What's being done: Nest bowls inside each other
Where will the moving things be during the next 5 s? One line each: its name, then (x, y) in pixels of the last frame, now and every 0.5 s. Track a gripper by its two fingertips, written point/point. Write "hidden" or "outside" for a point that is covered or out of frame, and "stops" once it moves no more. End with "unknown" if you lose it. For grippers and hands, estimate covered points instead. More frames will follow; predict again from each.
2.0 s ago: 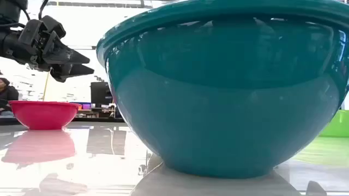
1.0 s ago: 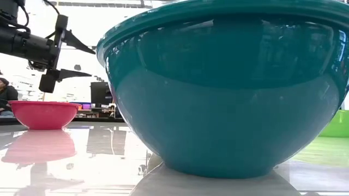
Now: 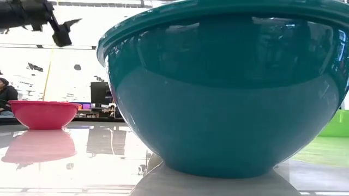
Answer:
robot's left gripper: (85, 7)/outside outside outside outside outside outside outside outside outside outside outside
robot's right gripper: (185, 12)/(187, 18) (175, 73)/(180, 78) (180, 109)/(185, 113) (175, 105)/(175, 105) (166, 59)/(166, 60) (184, 17)/(184, 17) (190, 87)/(190, 87) (184, 96)/(188, 100) (190, 5)/(195, 30) outside/(239, 19) (250, 20)/(258, 70)

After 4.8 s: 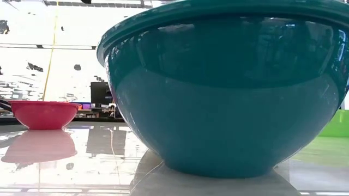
teal bowl: (225, 87) (225, 87) (234, 8) (219, 42) (204, 76) hidden hidden hidden hidden hidden hidden
small lime green bowl: (322, 123) (322, 123) (322, 123) (322, 123) (322, 123) (322, 123) (322, 123) (322, 123) (322, 123) (304, 116) (254, 81)
robot's left gripper: outside outside outside outside outside outside (116, 10)/outside (114, 15)/outside stops
robot's right gripper: (259, 3)/(265, 52) (254, 76)/(264, 121) (249, 43)/(249, 48) (204, 49)/(204, 51) (207, 70)/(208, 71) (195, 74)/(201, 86) (230, 48)/(235, 61) (296, 69)/(298, 81) (312, 118)/(316, 123) (297, 119)/(297, 120) (250, 65)/(250, 65)

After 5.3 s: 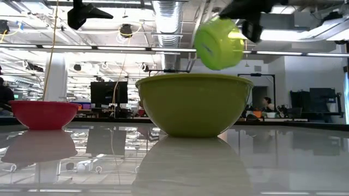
small lime green bowl: (219, 43) (208, 61) (196, 80) hidden hidden hidden hidden hidden hidden hidden hidden
small pink bowl: (45, 114) (45, 114) (45, 114) (45, 114) (45, 114) (59, 110) (95, 89) (148, 46) (183, 57) (195, 75) (196, 83)
robot's left gripper: (114, 17)/outside (114, 17)/outside (114, 17)/outside (111, 21)/outside (67, 70)/(68, 52) (49, 119)/(49, 120) (117, 55)/(117, 55) (165, 12)/(165, 12) (194, 54)/(194, 54) (199, 86)/(200, 86) (210, 62)/(222, 41)
robot's right gripper: (221, 22)/(221, 22) (207, 27)/(207, 27) (199, 64)/(199, 64) (186, 48)/(189, 67) outside/(215, 4) outside outside/(238, 3) outside outside outside outside

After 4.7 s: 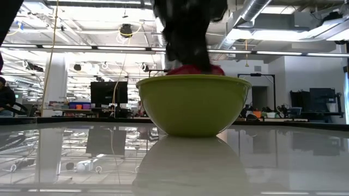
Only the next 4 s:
robot's left gripper: (206, 79)/(210, 75) (203, 29)/(214, 7) outside (96, 2)/outside (94, 14)/outside (95, 10)/outside (94, 11)/outside (83, 17)/(83, 4) (73, 35)/(73, 23)
robot's right gripper: outside outside outside outside outside (275, 0)/(281, 21) (276, 16)/(279, 32) (280, 25)/(276, 45) (269, 52)/(266, 70)

